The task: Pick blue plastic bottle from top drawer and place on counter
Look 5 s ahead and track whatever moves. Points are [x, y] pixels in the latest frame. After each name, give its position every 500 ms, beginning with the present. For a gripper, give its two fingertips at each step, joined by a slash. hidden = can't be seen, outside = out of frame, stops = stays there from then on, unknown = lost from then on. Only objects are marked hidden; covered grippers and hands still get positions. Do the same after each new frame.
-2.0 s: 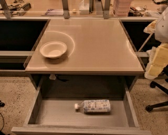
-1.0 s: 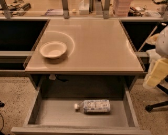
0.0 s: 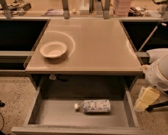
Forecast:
robot gripper with yellow fingers: [137, 109]/[142, 67] [124, 106]/[134, 67] [106, 99]/[120, 65] [105, 100]/[121, 66] [103, 101]/[121, 67] [104, 101]/[121, 68] [104, 103]/[120, 71] [109, 110]/[129, 75] [106, 112]/[128, 78] [100, 114]/[120, 81] [94, 117]/[112, 86]

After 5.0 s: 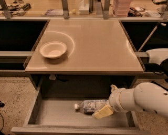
blue-labeled plastic bottle: [94, 106] [94, 106] [94, 106] [94, 106] [94, 106] [94, 106] [94, 106] [93, 107] [93, 106] [96, 102] [104, 90]
robot gripper with yellow fingers: [94, 117]/[112, 86] [88, 117]/[106, 87] [82, 117]/[100, 88] [80, 120]/[97, 91] [80, 121]/[96, 91] [83, 120]/[98, 92] [83, 117]/[96, 93] [84, 113]/[93, 97] [85, 112]/[92, 98] [87, 108]/[95, 93] [94, 97]/[103, 81]

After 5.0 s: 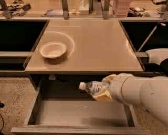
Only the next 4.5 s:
blue-labeled plastic bottle: [104, 90] [110, 74] [113, 67] [114, 63] [111, 54] [107, 45] [101, 41] [104, 38] [107, 38] [111, 38]
robot gripper with yellow fingers: [94, 97]/[103, 81] [96, 78]/[107, 63] [99, 71]/[110, 55] [101, 66]/[111, 52] [99, 57]/[107, 45] [97, 49]/[104, 38] [93, 45]/[98, 35] [93, 43]/[99, 33] [93, 43]/[98, 32] [93, 44]/[97, 32]

